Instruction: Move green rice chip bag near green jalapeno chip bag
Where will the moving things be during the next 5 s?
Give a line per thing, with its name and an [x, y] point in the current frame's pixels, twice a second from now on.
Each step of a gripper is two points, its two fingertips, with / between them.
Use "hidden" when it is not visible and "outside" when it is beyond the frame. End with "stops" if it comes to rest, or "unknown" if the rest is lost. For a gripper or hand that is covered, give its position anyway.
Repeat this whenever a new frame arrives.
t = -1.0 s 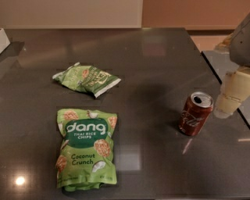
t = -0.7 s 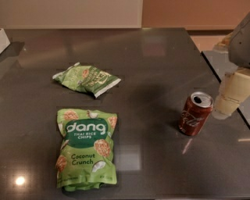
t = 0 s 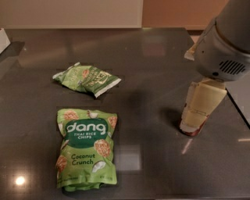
robot gripper: [187, 130]/[187, 57] [150, 139]/[159, 70] [116, 149]/[133, 81] [96, 154]/[120, 89] [82, 149]/[117, 93] [76, 145]/[121, 98] [74, 145]/[123, 98] [70, 145]/[125, 104] [65, 145]/[128, 111] [62, 146]/[126, 117] [64, 147]/[121, 125]

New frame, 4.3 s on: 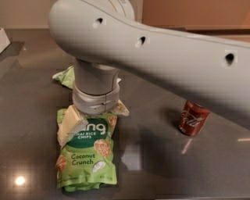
green Dang rice chip bag: [87, 149] [87, 149] [87, 149] [91, 146] [102, 131] [110, 113] [112, 93] [115, 87] [118, 85] [117, 85] [118, 89]
robot gripper: [61, 146]/[127, 114] [63, 147]/[123, 122] [65, 147]/[118, 130] [72, 147]/[115, 135] [87, 133]/[121, 123] [99, 114]/[127, 105] [104, 95]/[128, 84] [108, 88]/[129, 78] [112, 86]/[131, 76] [111, 86]/[131, 76] [100, 88]/[137, 71]

